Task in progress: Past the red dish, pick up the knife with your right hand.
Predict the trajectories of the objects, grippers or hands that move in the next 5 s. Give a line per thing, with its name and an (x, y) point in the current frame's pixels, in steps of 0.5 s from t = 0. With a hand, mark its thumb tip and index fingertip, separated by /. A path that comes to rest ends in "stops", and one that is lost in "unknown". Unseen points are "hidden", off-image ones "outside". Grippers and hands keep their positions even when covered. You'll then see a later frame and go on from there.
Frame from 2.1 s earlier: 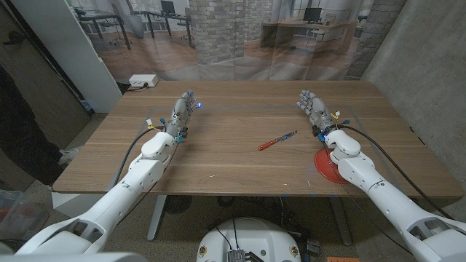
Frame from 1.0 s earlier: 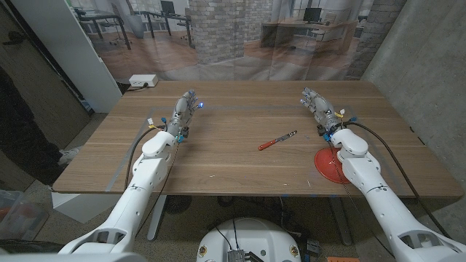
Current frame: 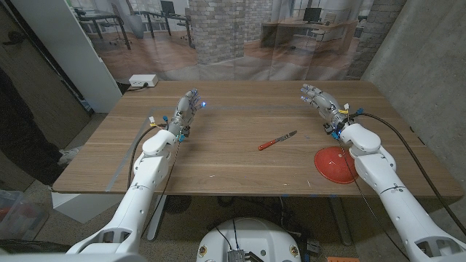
right robot hand: (301, 98)/(302, 86) (298, 97)/(298, 85) (294, 95)/(294, 84) (290, 93)/(291, 82) (285, 95)/(286, 84) (281, 99)/(280, 87) (278, 102)/(275, 88) (276, 104)/(273, 89) (274, 106)/(271, 90) (272, 109)/(268, 92) (272, 113)/(267, 95)

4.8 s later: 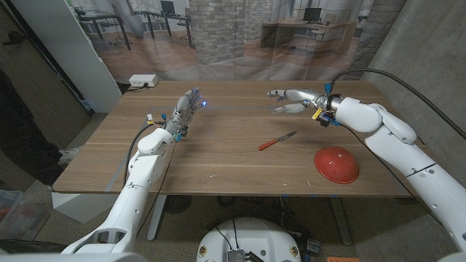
right robot hand: (271, 111)/(267, 94) (274, 116)/(268, 97) (276, 120)/(268, 100) (278, 123)/(269, 103) (279, 125)/(269, 105) (279, 128)/(270, 108) (279, 132)/(269, 112) (278, 135)/(267, 116) (276, 139)/(265, 119) (274, 141)/(262, 123) (273, 143)/(261, 126)

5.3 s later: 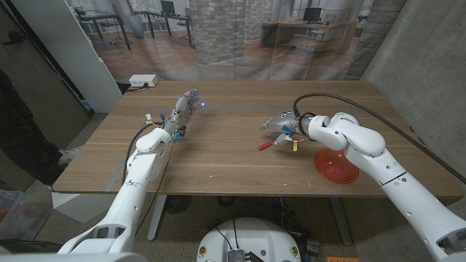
right robot hand: (273, 143)/(261, 128) (274, 145)/(260, 131) (273, 147)/(260, 134) (271, 148)/(259, 135) (269, 149)/(258, 137) (267, 150)/(257, 138) (268, 148)/(259, 139) (269, 147)/(261, 139) (271, 146)/(264, 140) stops

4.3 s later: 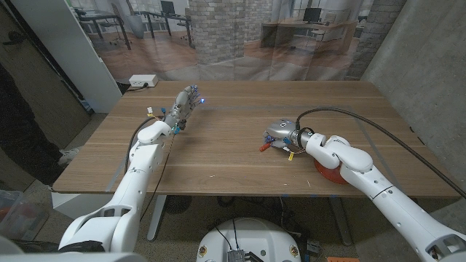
knife with red handle: (277, 140) (277, 139) (277, 138) (277, 132) (277, 127) (278, 123) (279, 117) (279, 112) (280, 108) (280, 104) (280, 100)
right robot hand: (272, 145)/(266, 140) (272, 145)/(266, 140) (272, 144)/(267, 140) (273, 138)/(267, 134) (274, 133)/(268, 129) (275, 128)/(270, 124) (275, 122)/(270, 119) (275, 117)/(269, 113) (275, 113)/(270, 109) (276, 109)/(270, 104) (276, 105)/(270, 100)

